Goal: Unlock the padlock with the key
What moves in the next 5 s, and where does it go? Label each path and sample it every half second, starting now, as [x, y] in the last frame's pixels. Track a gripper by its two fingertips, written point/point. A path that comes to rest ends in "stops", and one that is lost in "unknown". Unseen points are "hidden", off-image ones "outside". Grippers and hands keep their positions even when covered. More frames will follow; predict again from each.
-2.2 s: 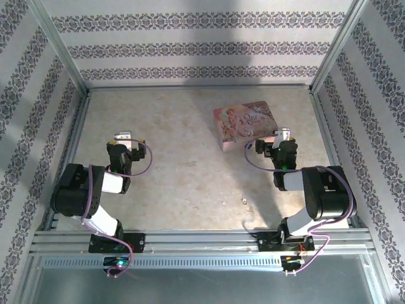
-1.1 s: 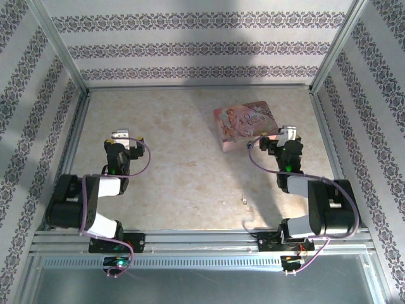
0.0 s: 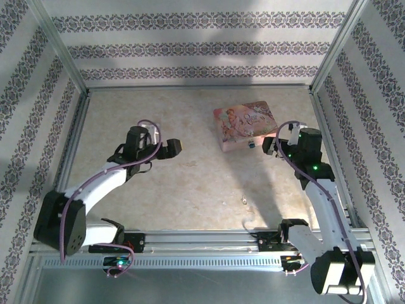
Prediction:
pink illustrated tin box: [246, 125] [246, 125] [246, 125] [246, 125] [239, 128] [228, 135] [220, 140] stops
small blue padlock: [251, 144] [249, 145] [251, 144] [250, 145] [240, 147] [221, 154] [210, 159] stops
robot's left gripper: [162, 147]/[180, 145] [189, 139]/[204, 135] [206, 133]/[218, 127] [218, 131]/[230, 125] [215, 131]/[228, 126] [199, 131]/[212, 125] [192, 132]/[206, 126] [169, 124]/[185, 119] [155, 160]/[171, 156] [152, 170]/[168, 165] [151, 170]/[168, 165]
robot's right gripper: [268, 140]/[290, 144] [273, 125]/[291, 133] [273, 117]/[288, 127] [266, 119]/[278, 129] [260, 121]/[272, 130] [239, 139]/[252, 145] [228, 153]/[242, 158] [243, 163]/[259, 167] [241, 191]/[253, 193] [241, 196]/[250, 197] [242, 199]/[248, 199]

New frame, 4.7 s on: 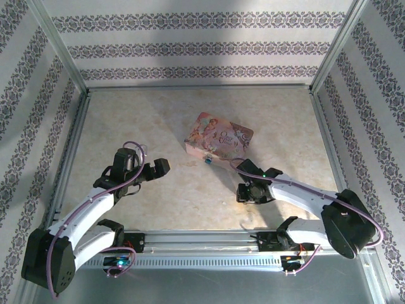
small silver key: [244, 201] [244, 201] hidden hidden [215, 171] [204, 172] [200, 167] stops
robot's left gripper: [151, 170]/[168, 165] [151, 170]/[168, 165] [150, 168]/[168, 163] [162, 153]/[175, 152] [183, 145]/[185, 150] [197, 154]/[198, 158] [201, 159]/[202, 161] [202, 160]/[202, 160] [201, 158]/[201, 158] stops
robot's right gripper: [241, 198]/[249, 199] [244, 199]/[248, 199] [242, 199]/[243, 199] [230, 178]/[231, 178] [215, 168]/[215, 168] [205, 171]/[205, 171] [200, 167]/[200, 167] [200, 166]/[200, 166] [203, 168]/[206, 162] [199, 169]/[202, 164] [198, 168]/[199, 166]

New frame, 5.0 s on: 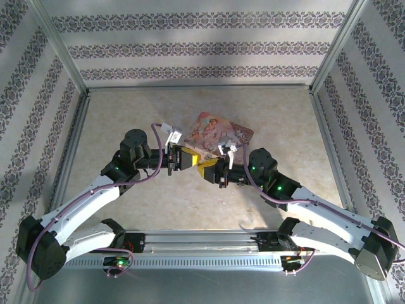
small silver key: [199, 165] [198, 165] [207, 166] hidden hidden hidden hidden hidden hidden hidden hidden
robot's left gripper: [200, 157]/[200, 157] [200, 156]/[200, 157] [178, 144]/[190, 156] [168, 156]/[186, 165] [175, 164]/[192, 170] [185, 164]/[198, 167] [193, 161]/[205, 164] [200, 161]/[210, 163] [205, 159]/[214, 161] [210, 160]/[217, 162] [212, 160]/[217, 162]
robot's right gripper: [198, 168]/[199, 166] [199, 167]/[199, 167] [206, 170]/[206, 170] [231, 158]/[231, 158] [231, 154]/[231, 154] [230, 153]/[230, 153] [230, 154]/[230, 154] stops

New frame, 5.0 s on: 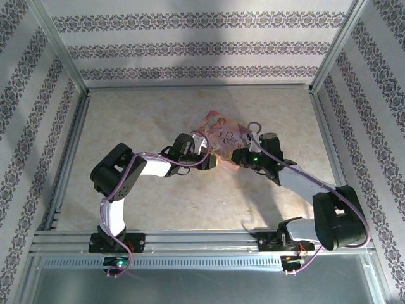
robot's left gripper: [212, 160]/[217, 161] [212, 160]/[215, 160] [213, 162]/[216, 162] [212, 170]/[215, 169] stops
robot's right gripper: [230, 156]/[230, 156] [230, 156]/[230, 156] [233, 164]/[233, 164] [227, 185]/[227, 185] [224, 186]/[224, 186] [220, 182]/[220, 182] [220, 178]/[220, 178] [222, 176]/[222, 176] stops

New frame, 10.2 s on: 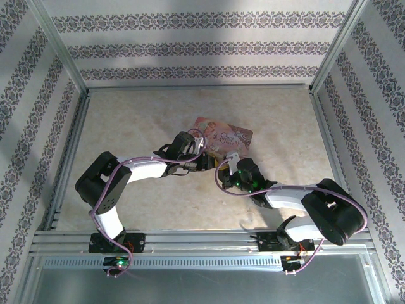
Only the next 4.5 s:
robot's left gripper: [213, 165]/[216, 165] [214, 165]/[216, 164] [214, 168]/[218, 167] [206, 164]/[213, 163] [190, 170]/[199, 168] [191, 173]/[198, 168] [196, 173]/[201, 167] [204, 173]/[207, 168] [209, 171]/[211, 167] [210, 168]/[210, 167]
robot's right gripper: [218, 170]/[218, 170] [218, 170]/[218, 170] [220, 174]/[220, 174] [219, 176]/[219, 176] [215, 176]/[215, 176] [213, 178]/[213, 178] stops

